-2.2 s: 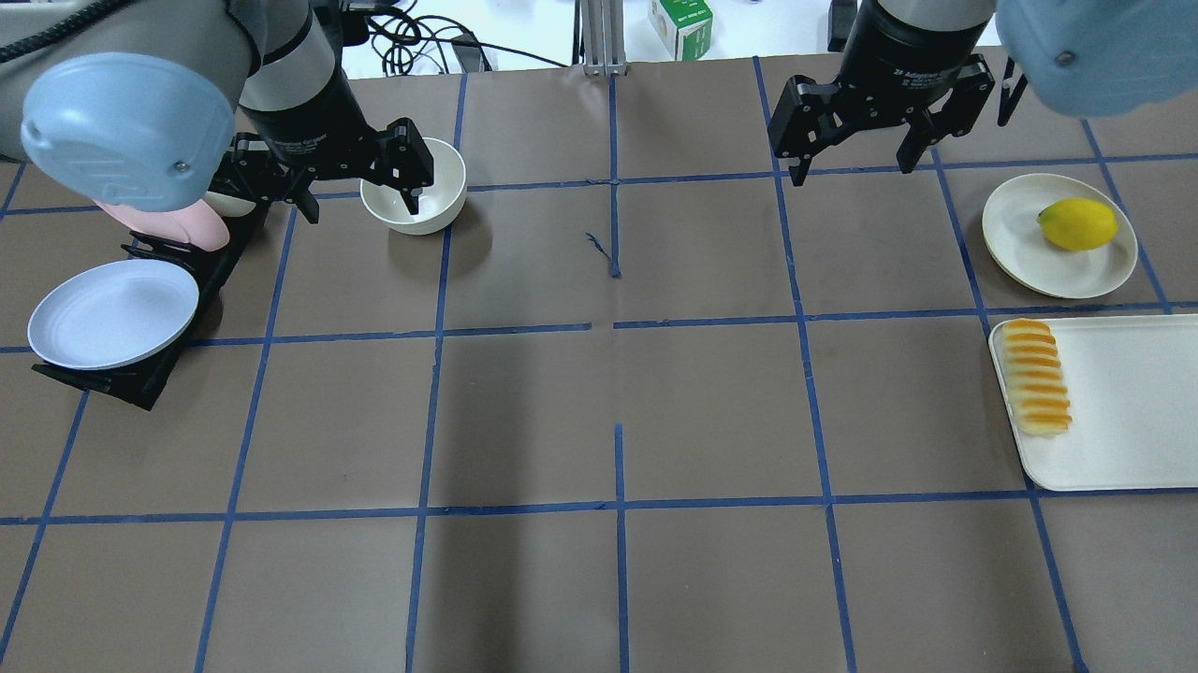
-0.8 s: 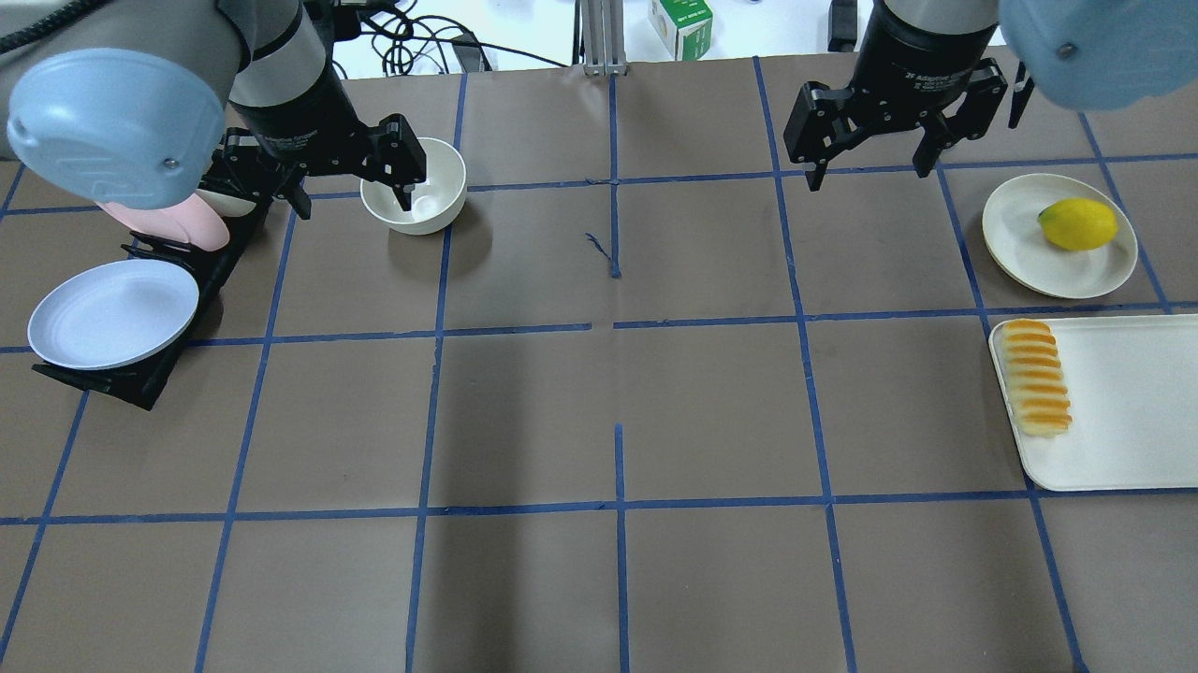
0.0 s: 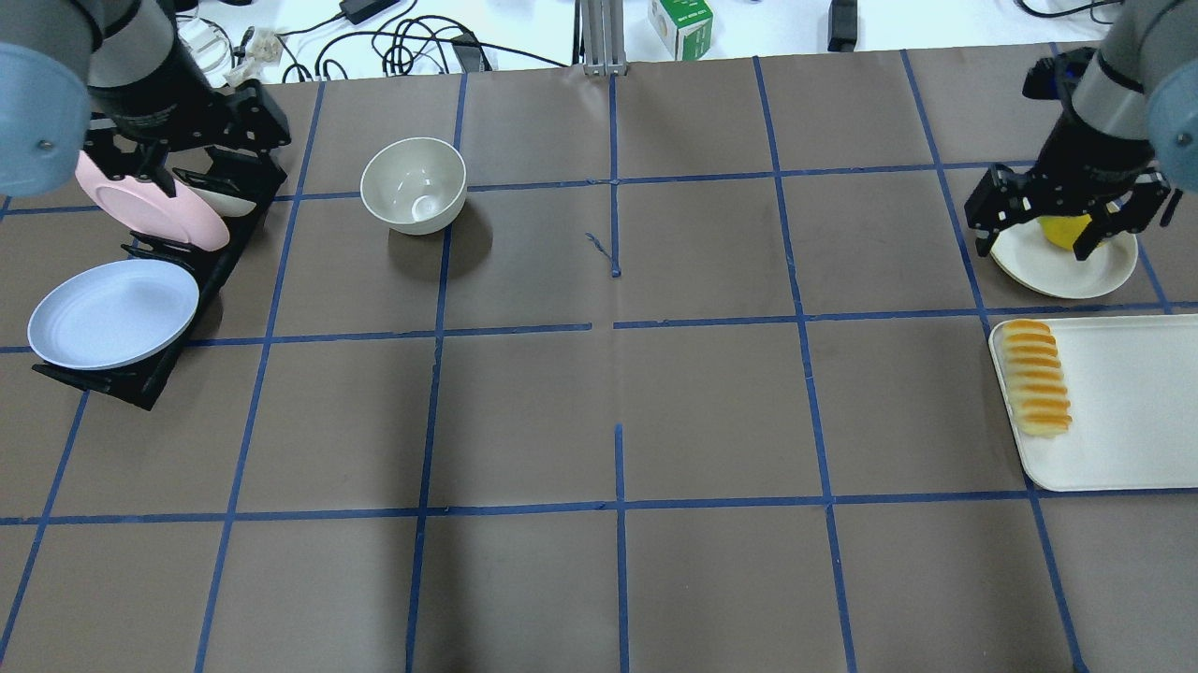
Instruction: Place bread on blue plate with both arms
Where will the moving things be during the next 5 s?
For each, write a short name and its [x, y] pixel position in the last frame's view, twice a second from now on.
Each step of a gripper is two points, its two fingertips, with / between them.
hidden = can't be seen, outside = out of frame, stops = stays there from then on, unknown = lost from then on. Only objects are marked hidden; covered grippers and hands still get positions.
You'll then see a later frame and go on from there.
blue plate: [112, 314] [112, 314] [112, 314] [112, 314] [114, 314] [120, 312] [126, 311] [113, 312] [95, 314] [94, 312] [242, 294]
ridged golden bread: [1035, 376] [1035, 376] [1035, 376] [1035, 376] [1035, 371] [1037, 346] [1039, 320] [991, 280] [928, 240] [882, 245] [880, 243]
robot's left gripper: [177, 189]/[271, 168] [12, 262]/[100, 220] outside/[48, 271] outside/[58, 310] outside/[61, 306] [1, 353]/[63, 310] [42, 345]/[70, 323] [32, 341]/[32, 341] [15, 347]/[15, 347] [6, 350]/[6, 350] [152, 317]/[152, 317]
robot's right gripper: [982, 249]/[1073, 253] [997, 327]/[1077, 338] [1000, 345]/[1077, 358] [1001, 356]/[1076, 369] [999, 365]/[1071, 377] [1029, 367]/[1043, 369] [1030, 326]/[1039, 327] [1007, 257]/[1017, 258] [914, 234]/[924, 234] [874, 238]/[884, 238] [871, 235]/[881, 235]

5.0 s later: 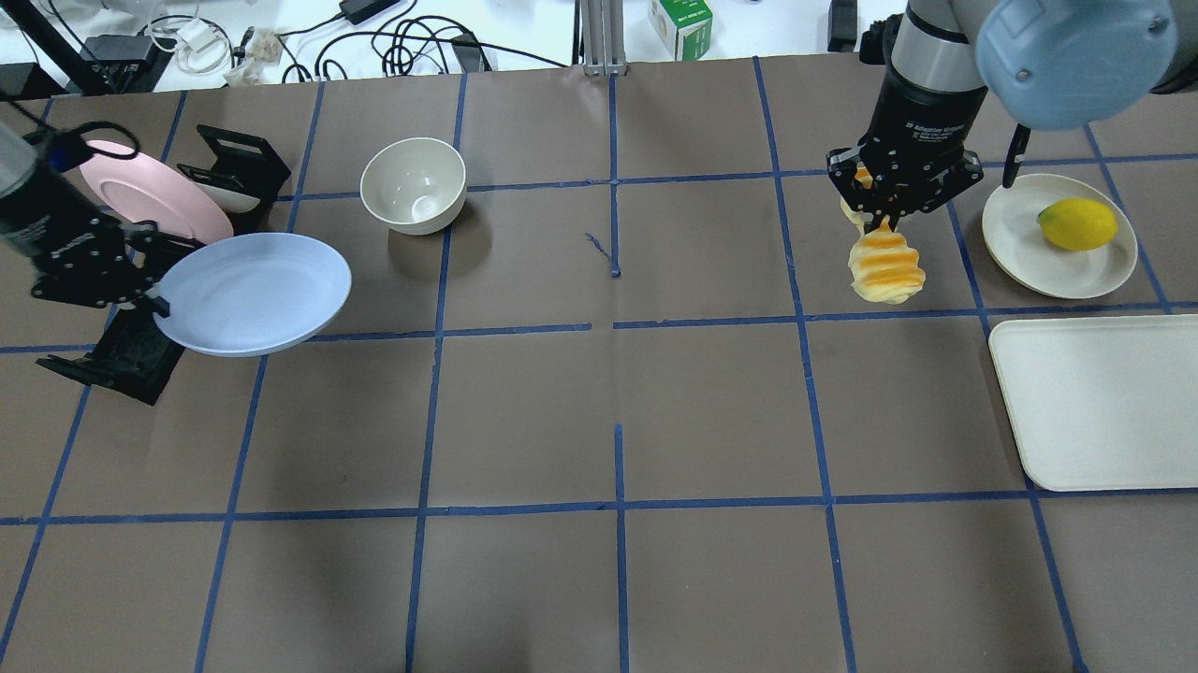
blue plate: [251, 293] [387, 305] [524, 317] [622, 325] stops
ridged golden bread: [880, 243] [874, 240] [867, 236] [842, 236] [766, 242] [717, 265] [670, 288] [633, 307] stops
robot's left gripper: [166, 314]/[166, 314] [395, 263]/[395, 263] [539, 291]/[539, 291] [547, 322]/[554, 320] [462, 275]/[526, 264] [375, 205]/[460, 201] [350, 189]/[441, 184] [345, 198]/[437, 193] stops
robot's right gripper: [871, 234]/[881, 235] [869, 232]/[879, 233] [869, 228]/[878, 228] [841, 230]/[849, 230] [766, 233]/[774, 233] [652, 257]/[659, 257] [610, 293]/[627, 295] [602, 274]/[662, 283] [686, 231]/[762, 236] [786, 206]/[879, 204] [784, 202]/[878, 201]

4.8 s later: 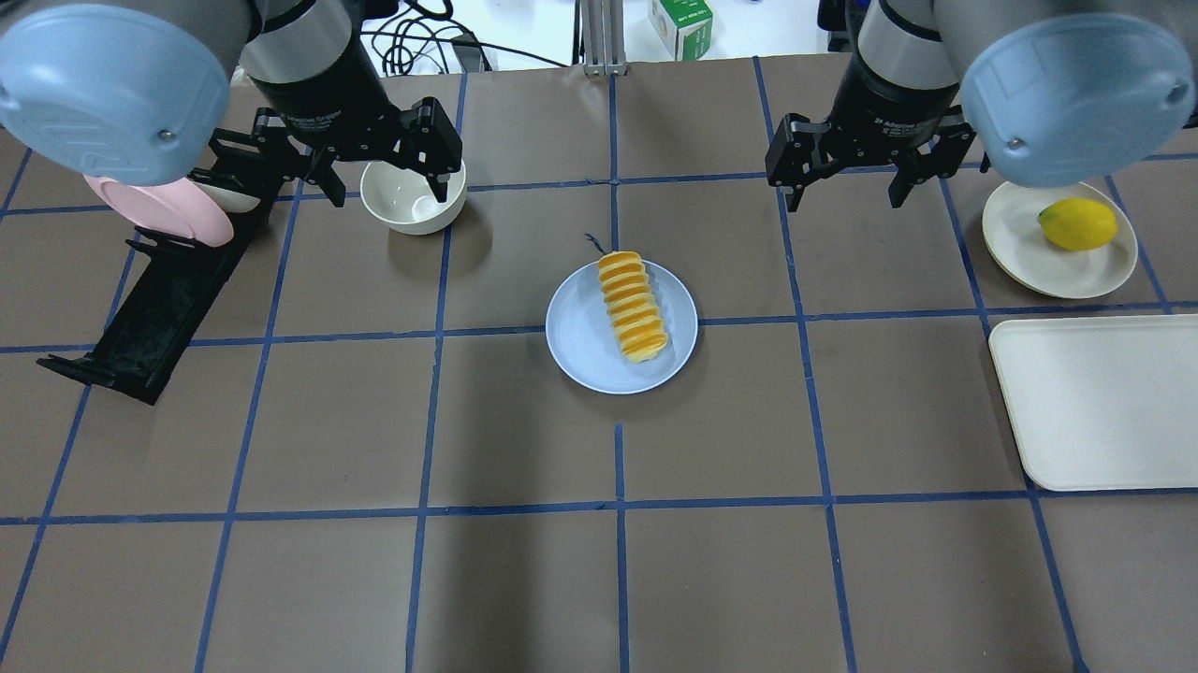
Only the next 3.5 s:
robot's left gripper: [347, 199]/[440, 193] [350, 200]/[442, 195] [350, 211]/[442, 206] [335, 207]/[432, 204] [311, 221]/[409, 213] [295, 216]/[395, 208] stops

